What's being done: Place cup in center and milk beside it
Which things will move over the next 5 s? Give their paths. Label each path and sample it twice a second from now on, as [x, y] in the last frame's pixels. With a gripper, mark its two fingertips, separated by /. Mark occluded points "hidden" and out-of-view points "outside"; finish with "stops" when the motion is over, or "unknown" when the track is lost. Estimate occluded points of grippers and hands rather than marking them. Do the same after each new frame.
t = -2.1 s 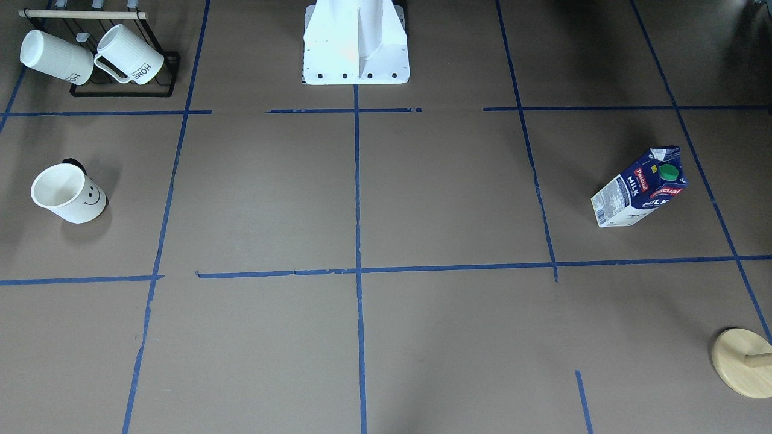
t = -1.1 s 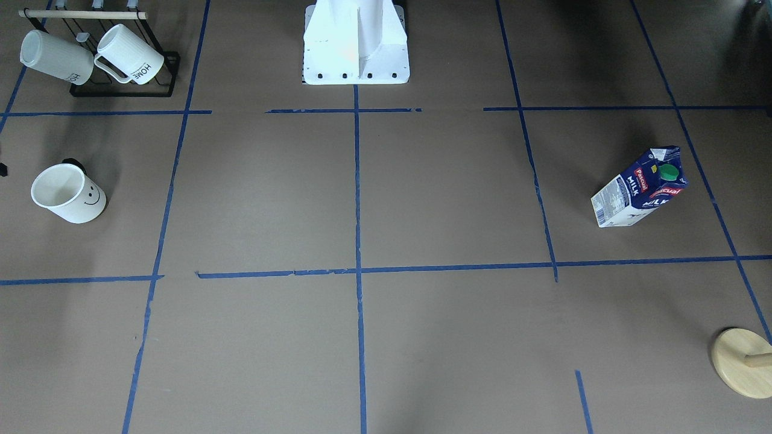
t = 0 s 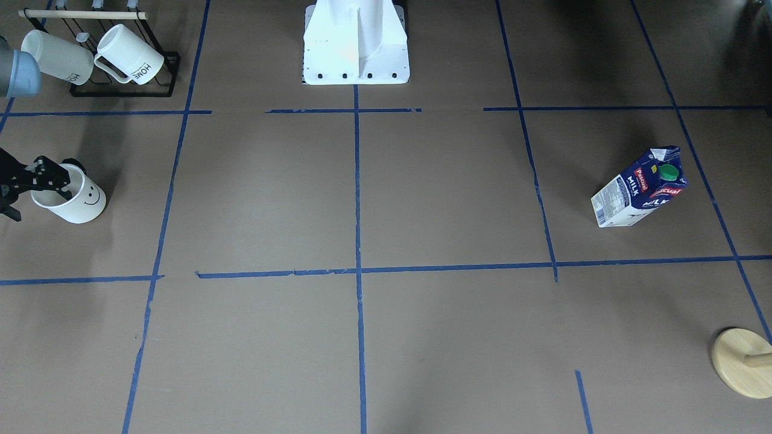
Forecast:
white mug with black handle: [70, 193] [70, 193] [76, 194] [98, 197] [189, 198] [275, 200] [323, 206] [335, 212] stops
robot's left gripper: outside/[771, 112] outside/[771, 112] outside/[771, 112] outside/[771, 111] outside/[771, 115] outside/[769, 125] outside/[764, 125] outside/[764, 125] outside/[764, 125] outside/[764, 123] outside/[765, 137]
robot's right gripper: [69, 198]/[22, 217] [73, 201]/[32, 217] [61, 208]/[53, 211] [82, 208]/[80, 208] [175, 212]/[173, 212] [269, 210]/[267, 211] [306, 216]/[305, 217] [318, 227]/[317, 228] [322, 225]/[315, 227] [320, 214]/[279, 224] [208, 201]/[152, 213]

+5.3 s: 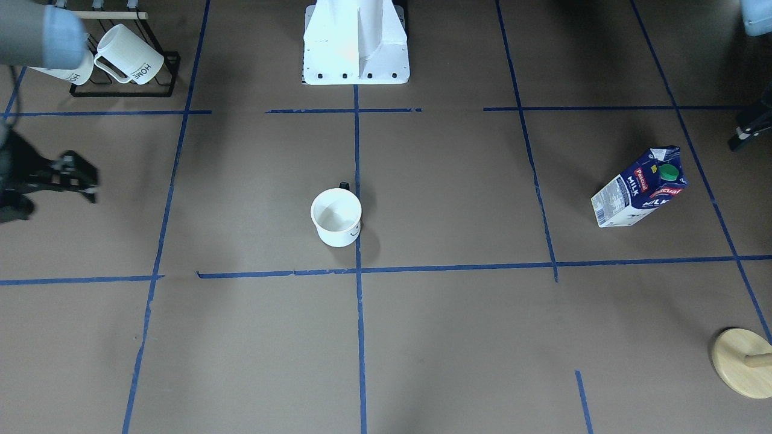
blue and white milk carton: [639, 188] [639, 188] [639, 188] [632, 189] [621, 191] [611, 192] [525, 189] [445, 189] [400, 194] [381, 196] [382, 196]
robot's left gripper: outside/[733, 149] [751, 163]/[700, 159] [708, 172]/[659, 170] [689, 176]/[642, 175] [673, 179]/[635, 178] [648, 182]/[627, 180] [549, 173]/[527, 173] [441, 179]/[419, 179] [395, 188]/[374, 189] [394, 193]/[370, 195] [412, 194]/[362, 196]
robot's right gripper: [94, 198]/[32, 213] outside outside stops

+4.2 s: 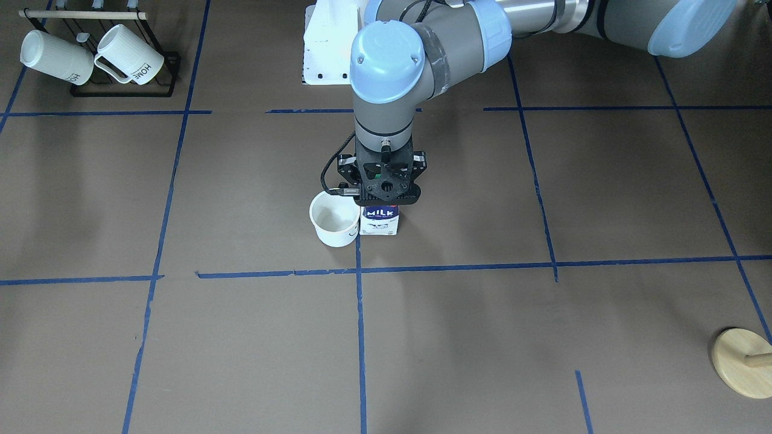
robot's left gripper: [391, 191]/[370, 192] [399, 193]/[367, 195] [423, 195]/[372, 196] [539, 182]/[486, 176] [698, 165]/[645, 154] outside/[762, 142] outside outside outside stops

